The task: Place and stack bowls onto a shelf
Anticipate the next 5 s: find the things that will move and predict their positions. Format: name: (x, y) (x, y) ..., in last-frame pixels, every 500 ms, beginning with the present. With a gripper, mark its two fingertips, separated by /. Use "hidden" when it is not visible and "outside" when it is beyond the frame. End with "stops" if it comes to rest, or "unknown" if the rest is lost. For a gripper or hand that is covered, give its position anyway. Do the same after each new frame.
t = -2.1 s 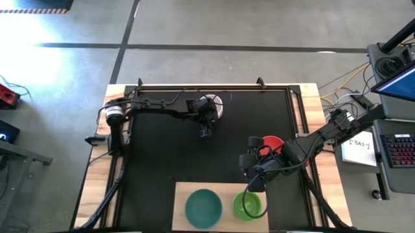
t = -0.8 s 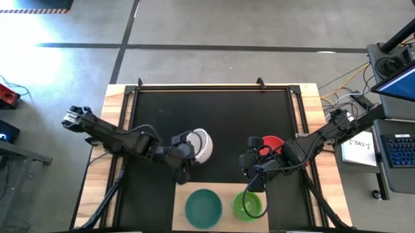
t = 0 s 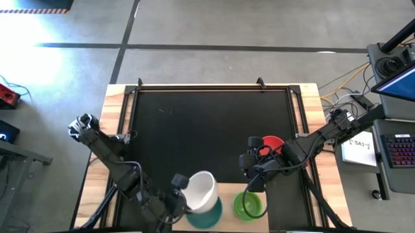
white bowl: (199, 192) (200, 195) (199, 198) (206, 210) stops
left gripper: (186, 197)/(184, 199) (189, 203)/(186, 206) (189, 207)/(186, 210) (192, 207)/(187, 216) (191, 201)/(192, 213) (193, 192)/(193, 206) (194, 187)/(193, 201) (193, 183)/(192, 197) (189, 181)/(190, 196) (180, 181)/(183, 196) (172, 181)/(178, 196)
right gripper: (243, 174)/(243, 164) (243, 174)/(243, 164) (243, 174)/(243, 164) (243, 174)/(243, 164) (243, 174)/(243, 164) (241, 173)/(241, 163) (232, 171)/(233, 162) (231, 164)/(232, 155) (248, 146)/(250, 137) (255, 141)/(264, 136) (256, 152)/(267, 146)

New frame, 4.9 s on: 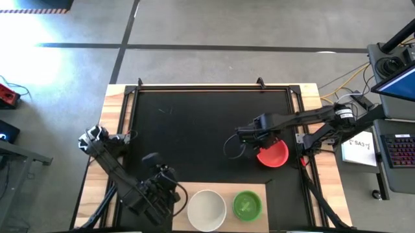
red bowl: (272, 151) (272, 151) (273, 150) (264, 147) (240, 147) (223, 175) (217, 198) (213, 205) stops
left gripper: (172, 181)/(178, 196) (172, 181)/(178, 196) (172, 181)/(178, 195) (172, 181)/(178, 195) (172, 181)/(178, 195) (172, 181)/(178, 195) (173, 179)/(179, 194) (173, 176)/(179, 190) (175, 168)/(180, 181) (175, 162)/(180, 171) (175, 161)/(180, 169)
right gripper: (256, 151)/(267, 145) (257, 154)/(267, 148) (260, 154)/(266, 150) (254, 149)/(258, 147) (243, 150)/(242, 148) (237, 179)/(234, 176) (234, 203)/(231, 201) (230, 212)/(227, 210) (227, 212)/(223, 209) (226, 215)/(222, 211) (229, 211)/(225, 202)

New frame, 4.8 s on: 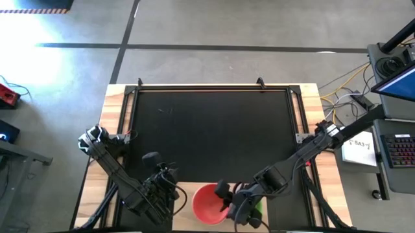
left gripper: (175, 162)/(180, 170) (175, 160)/(180, 168) (171, 151)/(175, 159) (167, 142)/(171, 150) (164, 131)/(168, 139) (163, 124)/(166, 131) (163, 123)/(166, 130) (165, 122)/(168, 130) (168, 123)/(171, 130) (172, 123)/(173, 130) (171, 121)/(173, 127)
right gripper: (226, 218)/(220, 211) (232, 201)/(232, 190) (247, 165)/(244, 155) (258, 141)/(255, 134) (262, 132)/(261, 126) (263, 122)/(263, 116) (261, 118)/(263, 114) stops

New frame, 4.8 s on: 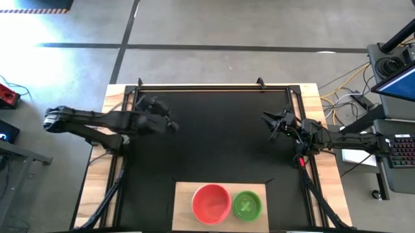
left gripper: (174, 123)/(175, 130) (168, 117)/(170, 123) (162, 111)/(164, 117) (156, 106)/(159, 110) (153, 104)/(156, 109) (156, 107)/(159, 111) stops

